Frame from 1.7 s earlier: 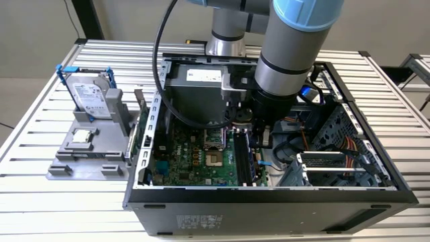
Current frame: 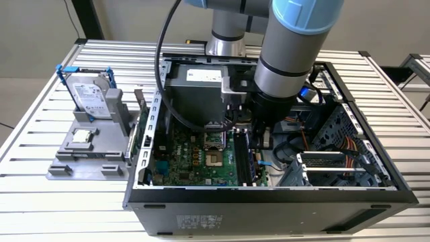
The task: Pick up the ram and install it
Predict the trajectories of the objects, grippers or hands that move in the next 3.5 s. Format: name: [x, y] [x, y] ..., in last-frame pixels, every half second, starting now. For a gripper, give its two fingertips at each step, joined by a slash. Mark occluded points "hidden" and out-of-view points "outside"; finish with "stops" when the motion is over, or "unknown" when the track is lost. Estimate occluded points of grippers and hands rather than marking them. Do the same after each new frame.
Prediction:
gripper: [253, 147]/[253, 147] [252, 149]/[252, 149] [252, 151]/[252, 151] [251, 153]/[251, 153] [252, 149]/[252, 149] [255, 143]/[255, 143] [256, 140]/[256, 140] [257, 137]/[257, 137]

